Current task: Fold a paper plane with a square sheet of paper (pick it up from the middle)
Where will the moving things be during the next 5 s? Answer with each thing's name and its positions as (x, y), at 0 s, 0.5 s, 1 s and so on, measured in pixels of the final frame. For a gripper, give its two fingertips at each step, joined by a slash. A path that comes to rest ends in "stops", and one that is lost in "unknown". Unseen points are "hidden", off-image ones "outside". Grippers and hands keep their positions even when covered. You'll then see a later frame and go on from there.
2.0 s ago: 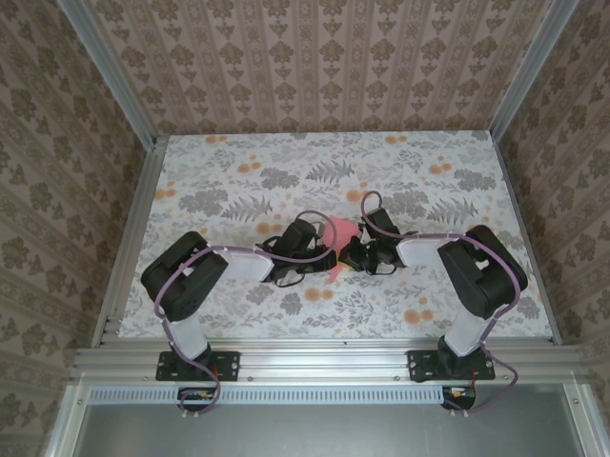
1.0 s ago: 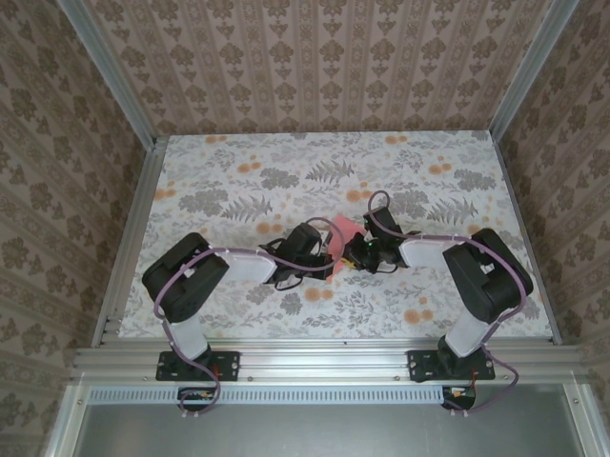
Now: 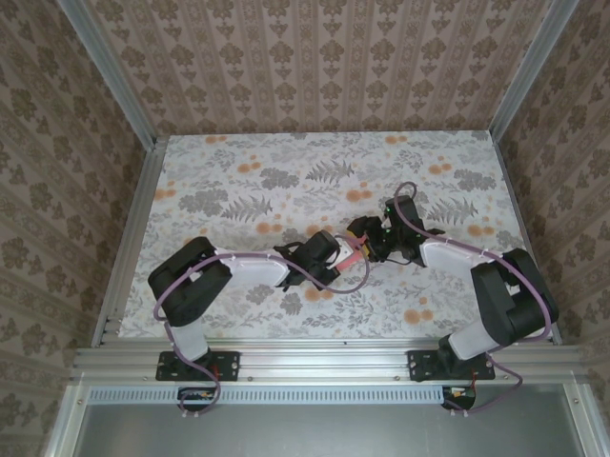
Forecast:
robot's left gripper: (329, 268)/(329, 268) (329, 267)/(329, 267) (328, 266)/(329, 266) (321, 260)/(329, 269) (302, 252)/(318, 259) (311, 256)/(326, 259) (325, 267)/(335, 273) (324, 270)/(327, 272) (319, 269)/(324, 272) (316, 254)/(327, 259) (324, 257)/(329, 258)
robot's right gripper: (347, 233)/(356, 248) (338, 240)/(345, 253) (343, 244)/(345, 248) (348, 248)/(348, 248) (347, 248)/(347, 248) (344, 247)/(345, 247) (342, 246)/(343, 246) (344, 246)/(344, 246) (346, 250)/(346, 250) stops

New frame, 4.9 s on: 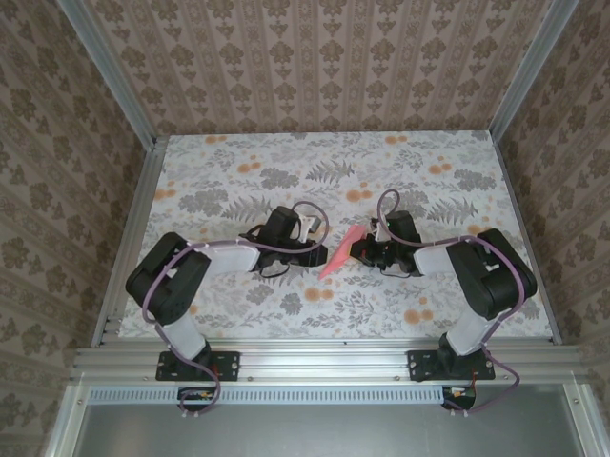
robot's left gripper: (322, 257)/(327, 258) (332, 254)/(337, 254) (335, 257)/(339, 257) (335, 258)/(339, 258) (335, 258)/(338, 259) (334, 259)/(337, 259) (331, 258)/(338, 258) (325, 269)/(334, 273) (322, 271)/(327, 274) (322, 273)/(329, 277) (327, 250)/(332, 251)

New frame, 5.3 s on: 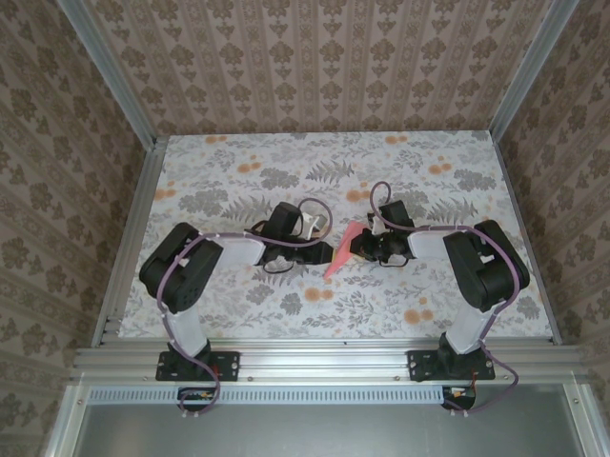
robot's left gripper: (331, 259)/(335, 259) (332, 264)/(335, 264) (333, 265)/(336, 265) (333, 266)/(337, 266) (335, 266)/(337, 267) (335, 266)/(337, 266) (335, 266)/(337, 266) (337, 259)/(341, 259) (335, 263)/(339, 263) (336, 269)/(340, 269) (338, 271)/(342, 271)

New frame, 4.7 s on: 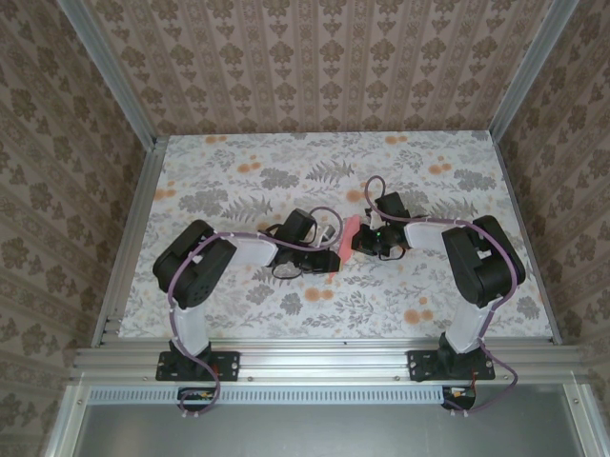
robot's right gripper: (353, 249)/(354, 249) (353, 248)/(354, 249) (353, 248)/(354, 249) (352, 248)/(353, 248) (352, 247)/(353, 248) (352, 247)/(353, 248) (352, 247)/(353, 248) (352, 247)/(353, 248) (352, 246)/(357, 248) (362, 240)/(364, 241) (350, 246)/(352, 247)

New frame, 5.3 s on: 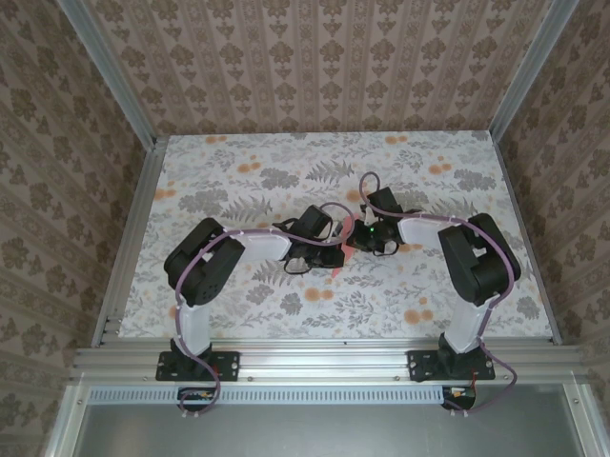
robot's left gripper: (341, 265)/(341, 265) (341, 265)/(341, 265) (338, 249)/(341, 249) (338, 254)/(340, 253) (335, 254)/(336, 254) (334, 254)/(334, 254) (334, 255)/(334, 255) (332, 258)/(332, 258) stops
robot's right gripper: (348, 244)/(349, 245) (343, 244)/(345, 244) (343, 243)/(344, 243) (343, 243)/(344, 243) (341, 236)/(344, 237) (338, 229)/(339, 230) (331, 224)/(332, 224) (328, 214)/(329, 215) (336, 208)/(339, 210) (343, 232)/(351, 235) (342, 238)/(346, 239)

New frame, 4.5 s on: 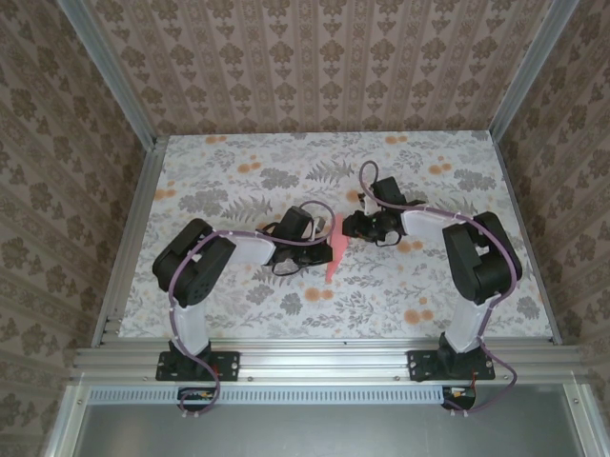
robot's left gripper: (331, 260)/(331, 260) (330, 260)/(332, 260) (328, 250)/(331, 249) (333, 247)/(335, 246) stops
robot's right gripper: (343, 233)/(351, 236) (342, 238)/(346, 239) (340, 239)/(347, 240) (339, 239)/(348, 240) (338, 238)/(347, 240) (344, 246)/(348, 248) (329, 271)/(329, 271) (330, 274)/(330, 274) (333, 280)/(333, 280) (336, 275)/(337, 276) (331, 277)/(332, 278)

